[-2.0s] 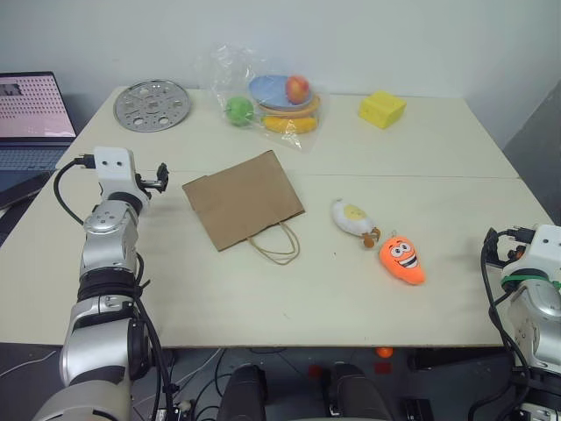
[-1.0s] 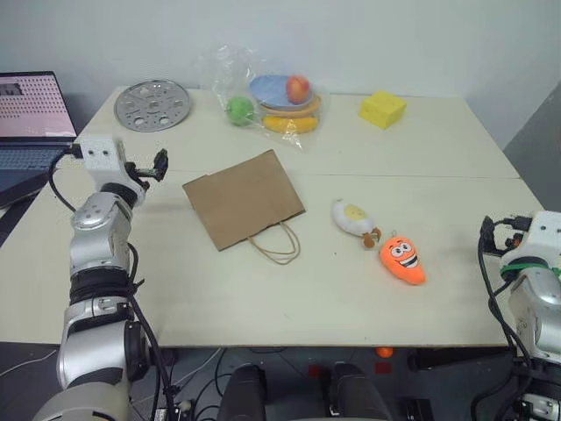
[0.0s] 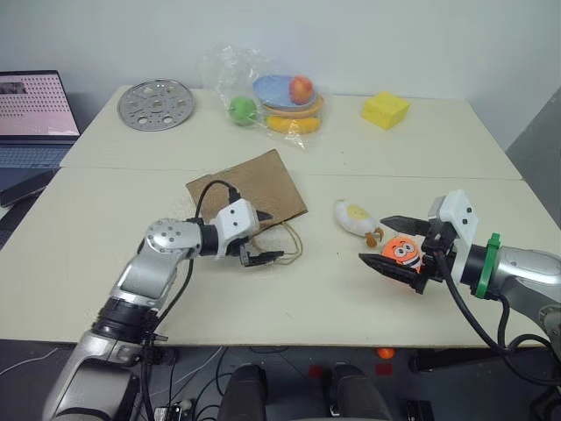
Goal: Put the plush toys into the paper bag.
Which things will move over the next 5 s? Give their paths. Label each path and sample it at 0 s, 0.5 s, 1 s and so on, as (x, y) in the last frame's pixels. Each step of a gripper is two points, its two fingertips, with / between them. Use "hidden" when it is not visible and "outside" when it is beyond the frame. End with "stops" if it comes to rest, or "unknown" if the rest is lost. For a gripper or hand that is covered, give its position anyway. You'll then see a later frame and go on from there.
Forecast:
left gripper: (273, 217)/(285, 253) (273, 223)/(282, 259) (274, 231)/(282, 269) (275, 222)/(284, 257) (276, 221)/(285, 251) (281, 222)/(284, 231) (284, 199)/(286, 204) (286, 178)/(288, 181) (279, 155)/(280, 159) (269, 141)/(270, 144) (262, 135)/(264, 139)
right gripper: (359, 255)/(380, 221) (361, 249)/(384, 216) (361, 246)/(386, 215) (362, 245)/(387, 214) (363, 245)/(388, 214) (359, 240)/(381, 211) (333, 215)/(342, 203) (294, 205)/(297, 202) (267, 228)/(273, 223) (267, 228)/(274, 222) (269, 229)/(282, 220)

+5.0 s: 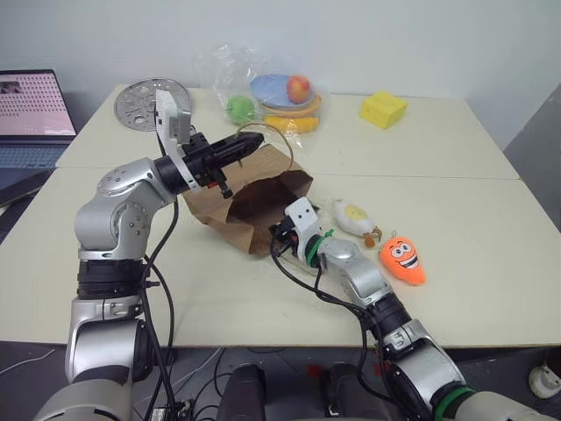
orange carrot plush toy: (402, 260) (402, 260) (402, 260) (399, 258) (370, 239) (293, 207) (266, 208) (268, 212) stops
white and yellow egg plush toy: (354, 221) (354, 221) (354, 221) (354, 221) (354, 221) hidden (354, 221) hidden (354, 221) (353, 222) (327, 210)
left gripper: (262, 135)/(264, 139) (276, 153)/(278, 157) (281, 159)/(283, 162) (280, 159)/(282, 162) (282, 159)/(284, 162) (291, 160)/(293, 163) stops
right gripper: (269, 229)/(282, 220) (332, 213)/(347, 200) (398, 269)/(430, 250) (397, 262)/(413, 252) (374, 242)/(382, 236) (296, 209)/(303, 203) (258, 208)/(267, 200) (297, 213)/(324, 190) (343, 225)/(371, 213) (352, 224)/(362, 218) (329, 212)/(339, 206)

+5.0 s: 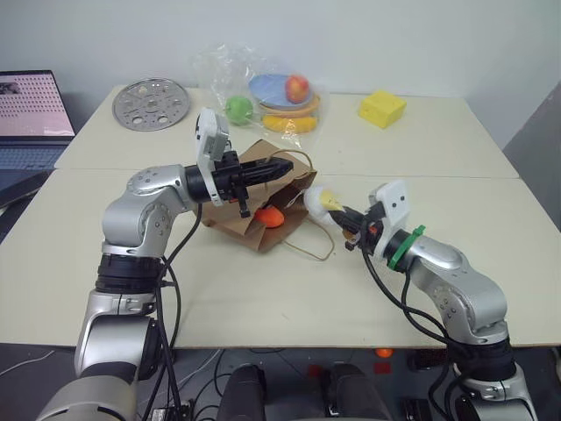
brown paper bag: (259, 196) (259, 196) (259, 196) (260, 196) (260, 196) (261, 196) (274, 188) (307, 194) (305, 202) (315, 200) (310, 201)
orange carrot plush toy: (266, 214) (266, 214) (267, 213) (268, 213) (268, 214) (268, 214) (288, 193) hidden hidden hidden hidden
white and yellow egg plush toy: (327, 210) (291, 203) (284, 199) (283, 199) (285, 201) (286, 202) (300, 179) hidden (305, 193) hidden (313, 191)
left gripper: (292, 163)/(294, 167) (294, 161)/(295, 165) (297, 164)/(298, 168) (297, 165)/(299, 169) (297, 166)/(299, 170) (297, 167)/(299, 171) (317, 132)/(319, 135) (335, 108)/(337, 111) (278, 146)/(289, 160) (249, 190)/(272, 220) (277, 195)/(304, 215)
right gripper: (329, 212)/(339, 206) (293, 204)/(302, 197) (280, 204)/(293, 194) (284, 215)/(301, 202) (297, 231)/(308, 222) (310, 248)/(315, 242) (335, 196)/(339, 192) (321, 141)/(325, 137) (320, 184)/(343, 162) (318, 175)/(343, 135) (340, 217)/(361, 180)

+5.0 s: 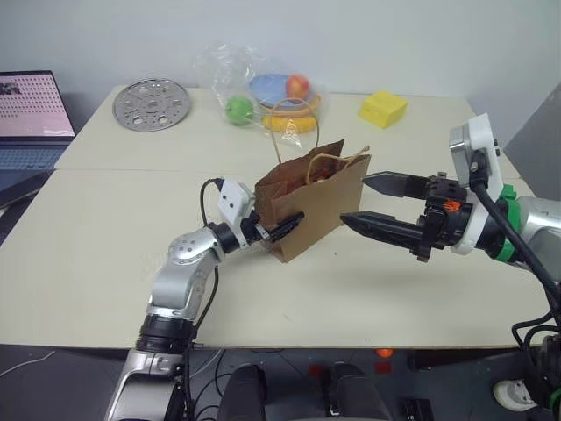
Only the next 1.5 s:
brown paper bag: (310, 201) (314, 196) (327, 206) (340, 222)
left gripper: (277, 195)/(304, 215) (295, 206)/(301, 211) (302, 208)/(305, 212) (311, 218)/(312, 221)
right gripper: (340, 217)/(361, 180) (345, 217)/(369, 181) (362, 222)/(382, 182) (378, 232)/(392, 185)

